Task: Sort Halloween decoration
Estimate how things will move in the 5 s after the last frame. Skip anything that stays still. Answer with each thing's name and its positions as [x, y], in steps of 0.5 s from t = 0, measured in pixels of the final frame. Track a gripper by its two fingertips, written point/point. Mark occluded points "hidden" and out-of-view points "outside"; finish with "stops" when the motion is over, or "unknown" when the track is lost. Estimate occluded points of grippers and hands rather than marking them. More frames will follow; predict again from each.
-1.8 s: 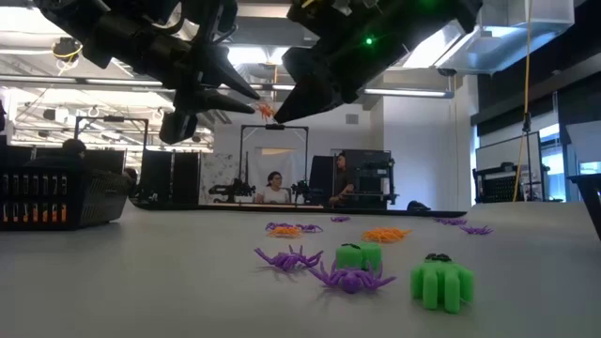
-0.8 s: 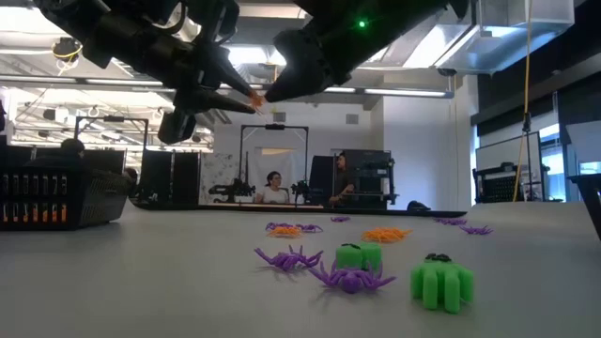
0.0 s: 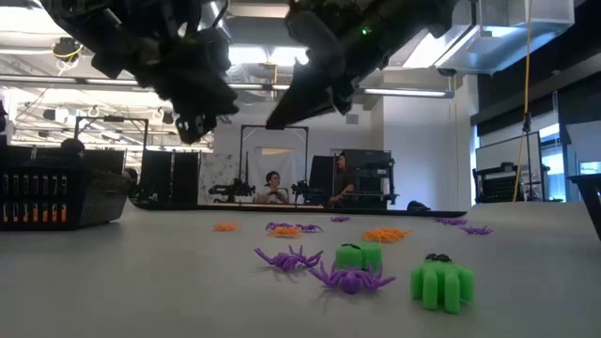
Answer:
orange toy spider: [225, 227] [225, 227] [225, 227] [224, 227] [221, 224] [228, 210] [231, 172] [235, 134] [235, 121] [228, 110] [225, 103]
robot's left gripper: [235, 108]/[233, 97] [206, 146]/[205, 138] [198, 137]/[196, 128] [193, 124]/[192, 116] [190, 128]/[189, 120] [187, 124]/[186, 115] [199, 93]/[196, 83] [198, 104]/[195, 94] [227, 111]/[226, 101] [228, 112]/[226, 102] [229, 98]/[226, 87]
robot's right gripper: [271, 124]/[271, 124] [255, 171]/[260, 174] [234, 206]/[245, 208] [225, 222]/[238, 221] [226, 230]/[227, 230] [235, 205]/[235, 205] [210, 137]/[210, 137] [234, 125]/[234, 125] [238, 113]/[238, 113] [241, 115]/[241, 115] [234, 102]/[234, 102]

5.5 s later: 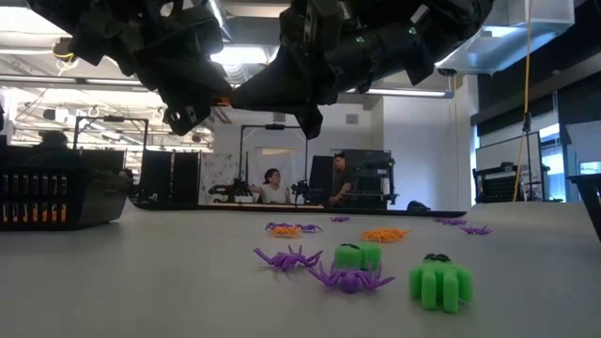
orange toy spider: [224, 101] [217, 107] [207, 115] [100, 151] hidden hidden hidden hidden hidden hidden hidden
orange toy spider: [380, 234] [380, 234] [380, 234] [380, 234] [380, 234] [381, 233] [382, 232] [379, 232] [372, 233] [371, 233] [367, 230]
orange toy spider: [394, 233] [394, 233] [394, 233] [394, 233] [394, 233] [394, 232] [394, 231] [389, 232] [381, 233] [378, 233] [375, 230]
robot's left gripper: [228, 98]/[226, 90] [223, 98]/[223, 97] [171, 128]/[171, 128] [93, 142]/[93, 142] [88, 142]/[89, 137] [170, 61]/[168, 52] [211, 48]/[206, 37] [218, 86]/[214, 75] [217, 87]/[213, 77] [216, 90]/[213, 80] [214, 95]/[211, 85]
robot's right gripper: [234, 102]/[234, 102] [234, 103]/[234, 104] [233, 95]/[239, 118] [243, 122]/[250, 140] [277, 143]/[284, 157] [388, 174]/[387, 177] [395, 219]/[396, 221] [388, 240]/[390, 239] [390, 235]/[390, 235] [385, 208]/[385, 210] [379, 245]/[379, 242]

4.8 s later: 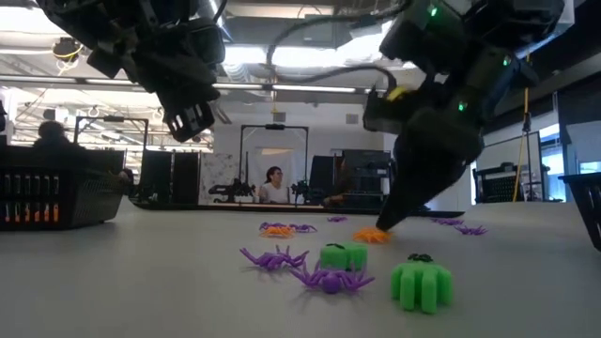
orange toy spider: [369, 233] [363, 223] [360, 200] [317, 138] [290, 162] [286, 228] stops
orange toy spider: [377, 233] [372, 223] [373, 206] [327, 143] [297, 106] [290, 104] [289, 106] [288, 109] [286, 105] [288, 184] [289, 223]
purple toy spider: [302, 228] [301, 228] [305, 228] [305, 228] [310, 228] [316, 228] stops
robot's left gripper: [215, 92]/[211, 82] [214, 101]/[211, 92] [214, 102]/[211, 92] [248, 112]/[249, 105] [266, 89]/[266, 81] [289, 101]/[289, 92] [287, 116]/[288, 109] [286, 113]/[287, 105] [284, 107]/[284, 107] [252, 124]/[252, 124] [238, 132]/[238, 132]
robot's right gripper: [379, 229]/[379, 229] [380, 245]/[380, 245] [373, 214]/[373, 214] [315, 143]/[315, 143] [298, 116]/[298, 116] [298, 124]/[298, 124] [299, 125]/[299, 125] [293, 114]/[293, 114] [292, 113]/[292, 113] [291, 113]/[298, 125] [310, 145]/[317, 155]

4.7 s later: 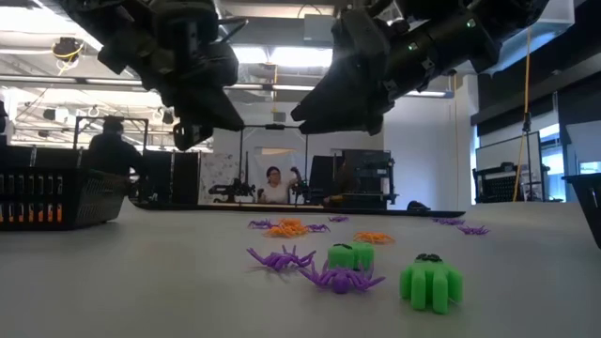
orange toy spider: [373, 238] [373, 238] [371, 238] [363, 237] [353, 227] [327, 184] [301, 140] [289, 121] [290, 168] [302, 223] [319, 233]
robot's left gripper: [239, 126]/[239, 126] [239, 136]/[239, 136] [266, 131]/[266, 123] [272, 102]/[270, 92] [272, 107]/[270, 97] [275, 111]/[274, 102] [282, 119]/[283, 110] [280, 126]/[281, 118] [278, 119]/[279, 110] [279, 103]/[279, 93] [255, 151]/[256, 143]
robot's right gripper: [293, 117]/[301, 130] [326, 162]/[330, 172] [374, 185]/[370, 192] [374, 251]/[372, 248] [375, 246]/[375, 246] [334, 185]/[334, 185] [307, 130]/[307, 130] [304, 124]/[304, 124] [297, 119]/[297, 119] [297, 123]/[297, 123] [304, 202]/[307, 201]

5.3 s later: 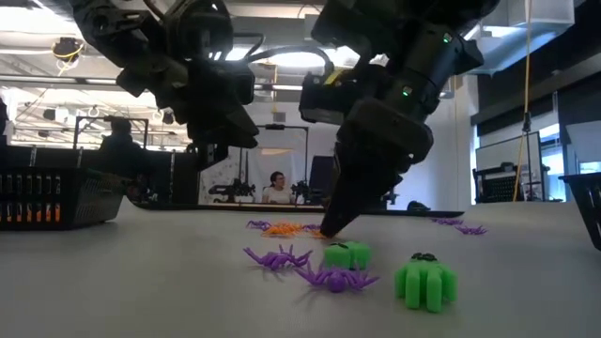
orange toy spider: [320, 233] [316, 229] [313, 225] [231, 133] [272, 110] [279, 114] [275, 116] [261, 110] [259, 110] [248, 113] [184, 127]
robot's left gripper: [253, 142]/[254, 134] [255, 142]/[255, 133] [253, 132]/[252, 123] [233, 105]/[227, 95] [257, 108]/[252, 100] [262, 110]/[257, 102] [258, 111]/[254, 103] [264, 111]/[261, 104] [256, 124]/[255, 120] [250, 122]/[250, 122] [168, 125]/[168, 125]
robot's right gripper: [326, 236]/[326, 234] [333, 247]/[333, 246] [323, 225]/[323, 225] [247, 141]/[247, 141] [283, 113]/[283, 113] [290, 117]/[290, 117] [286, 121]/[286, 121] [268, 109]/[268, 109] [267, 109]/[267, 109] [271, 102]/[269, 115] [274, 82]/[266, 116]

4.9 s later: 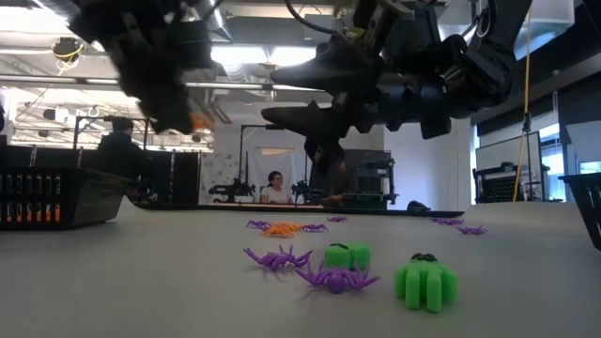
orange toy spider: [286, 229] [286, 229] [286, 229] [286, 229] [285, 229] [282, 220] [279, 206] [275, 192] [264, 152] [262, 146] [261, 141]
orange toy spider: [196, 121] [135, 151] hidden hidden hidden hidden hidden hidden hidden hidden hidden
robot's left gripper: [191, 129]/[191, 129] [97, 136]/[97, 136] [86, 142]/[86, 137] [138, 99]/[134, 92] [186, 61]/[182, 54] [206, 92]/[203, 85] [207, 104]/[205, 97] [220, 116]/[221, 110] [243, 127]/[244, 119] [257, 143]/[259, 136] [256, 141]/[258, 133]
robot's right gripper: [274, 79]/[265, 113] [273, 100]/[267, 131] [269, 120]/[267, 148] [297, 203]/[304, 206] [301, 215]/[305, 215] [294, 235]/[299, 233] [298, 229]/[298, 229] [286, 194]/[286, 194] [275, 156]/[275, 156] [275, 149]/[275, 149] [276, 142]/[276, 142]

